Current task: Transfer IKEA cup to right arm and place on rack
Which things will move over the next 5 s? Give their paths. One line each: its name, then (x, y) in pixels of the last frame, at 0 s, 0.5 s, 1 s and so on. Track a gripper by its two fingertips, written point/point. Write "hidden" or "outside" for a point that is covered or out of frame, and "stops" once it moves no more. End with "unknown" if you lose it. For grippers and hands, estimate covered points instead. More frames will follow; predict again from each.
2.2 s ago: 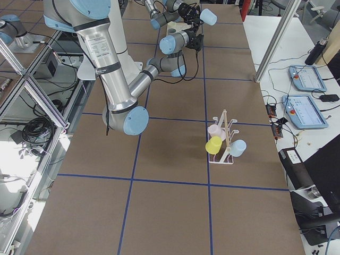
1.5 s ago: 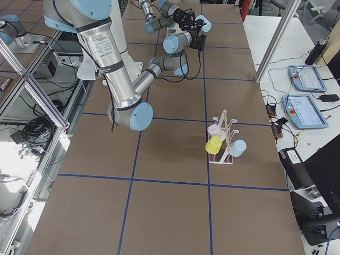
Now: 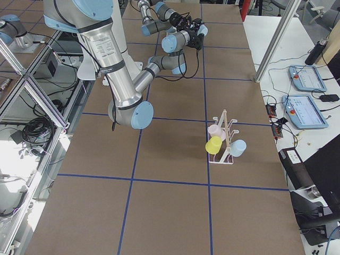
light blue cup: (200, 28) (199, 29) (198, 29) (196, 29) (197, 29) (205, 33) (214, 36) (223, 45) (234, 71) (246, 96) (252, 116)
robot's left gripper: (194, 33)/(194, 32) (193, 33)/(193, 33) (192, 33)/(193, 32) (190, 34)/(190, 33) (189, 34)/(189, 33) (185, 36)/(192, 27) (184, 34)/(193, 22) (184, 29)/(191, 15) (183, 27)/(189, 15) (181, 27)/(186, 18) (180, 26)/(184, 18)
robot's right gripper: (203, 23)/(200, 38) (203, 23)/(200, 38) (203, 23)/(200, 38) (203, 23)/(200, 38) (203, 25)/(201, 36) (203, 25)/(201, 36) (212, 28)/(210, 38) (235, 40)/(232, 51) (251, 64)/(250, 76) (260, 94)/(261, 105) (262, 114)/(264, 124)

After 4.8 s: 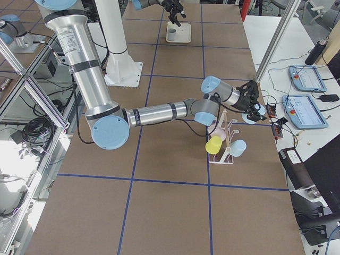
light blue cup: (253, 114) (248, 120) (242, 127) (238, 131) (237, 133) stops
robot's left gripper: (180, 25)/(185, 17) (180, 26)/(184, 19) (180, 27)/(184, 19) (180, 27)/(184, 20) (180, 27)/(184, 19) (180, 26)/(184, 18) (182, 22)/(186, 18) (179, 14)/(180, 15) (177, 10)/(175, 14) (175, 13)/(172, 18) (175, 15)/(171, 20)
robot's right gripper: (263, 109)/(265, 119) (255, 120)/(257, 129) (248, 123)/(251, 132) (245, 126)/(247, 135) (244, 126)/(247, 135) (243, 119)/(248, 131) (242, 111)/(248, 125) (227, 90)/(233, 105) (217, 78)/(223, 94) (217, 71)/(221, 88) (216, 70)/(220, 87)

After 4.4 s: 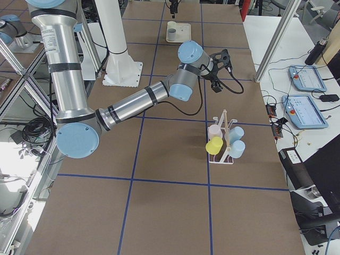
cream cup: (172, 27) (172, 27) (172, 27) (172, 27) (172, 27) (172, 27) (171, 27) (174, 24) (188, 13) (202, 2) (205, 5)
robot's left gripper: (176, 13)/(173, 17) (175, 14)/(171, 19) (176, 15)/(172, 20) (177, 16)/(173, 21) (176, 18)/(172, 22) (175, 20)/(171, 23) (174, 22)/(172, 24) (172, 20)/(172, 20) (185, 6)/(185, 6) outside (206, 1)/(206, 1)
robot's right gripper: (217, 72)/(221, 88) (216, 70)/(220, 87) (216, 70)/(220, 86) (216, 70)/(220, 86) (216, 70)/(220, 87) (216, 71)/(220, 87) (216, 71)/(220, 87) (216, 70)/(220, 86) (216, 70)/(220, 86) (215, 67)/(218, 84) (216, 60)/(217, 77)

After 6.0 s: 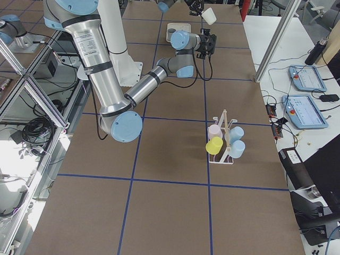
cream cup: (209, 16) (207, 18) (205, 20) (202, 23) (199, 25) (195, 28) (193, 29) (191, 29) (191, 29) (192, 29) (196, 34)
robot's left gripper: (204, 18)/(204, 18) (202, 21)/(202, 21) (199, 23)/(199, 22) (196, 26)/(196, 26) (191, 29)/(191, 29) (188, 31)/(188, 31) (186, 32)/(186, 32) (185, 33)/(185, 32) (185, 33)/(185, 33) (181, 37)/(187, 27) (179, 35)/(187, 22)
robot's right gripper: (211, 37)/(208, 53) (205, 21)/(202, 37) (200, 20)/(197, 35) (200, 23)/(197, 38) (200, 24)/(196, 39) (199, 24)/(196, 38) (199, 24)/(195, 39) (198, 23)/(195, 38) (198, 23)/(195, 37) (198, 25)/(196, 35) (204, 24)/(202, 35)

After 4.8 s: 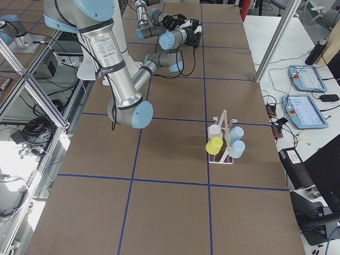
cream cup: (192, 29) (202, 46) (212, 63) (221, 80) (220, 92) (219, 103) (218, 110) (217, 112) (215, 115) (213, 119) (212, 122)
robot's left gripper: (179, 37)/(187, 24) (177, 29)/(184, 15) (175, 25)/(181, 12) (180, 24)/(185, 14) (181, 19)/(185, 11) stops
robot's right gripper: (201, 24)/(199, 34) (214, 30)/(212, 41) (223, 52)/(222, 64) (229, 76)/(230, 87) (233, 92)/(235, 102) (229, 100)/(230, 109) (224, 103)/(226, 112) (223, 106)/(225, 114) (221, 108)/(223, 117) (219, 110)/(221, 118) (217, 106)/(219, 118)

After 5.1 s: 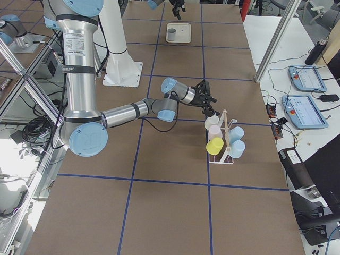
grey cup: (172, 35) (172, 35) (172, 35) (172, 35) (172, 35) (172, 35) (172, 35) (172, 33) (174, 30) (184, 30) (195, 30)
robot's left gripper: (180, 19)/(184, 12) (179, 20)/(182, 16) (176, 19)/(176, 20) (172, 20)/(170, 23) (173, 25)/(172, 29) (173, 26)/(172, 30) (172, 28)/(171, 32) (172, 31)/(171, 31) (173, 25)/(173, 26) (184, 23)/(184, 24) (193, 27)/(194, 27)
robot's right gripper: (216, 103)/(219, 115) (210, 90)/(213, 103) (206, 84)/(210, 98) (205, 81)/(208, 95) (205, 81)/(209, 95) (206, 81)/(209, 95) (206, 81)/(209, 95) (206, 80)/(210, 94) (206, 79)/(210, 93) (206, 76)/(210, 90) (209, 62)/(210, 78)

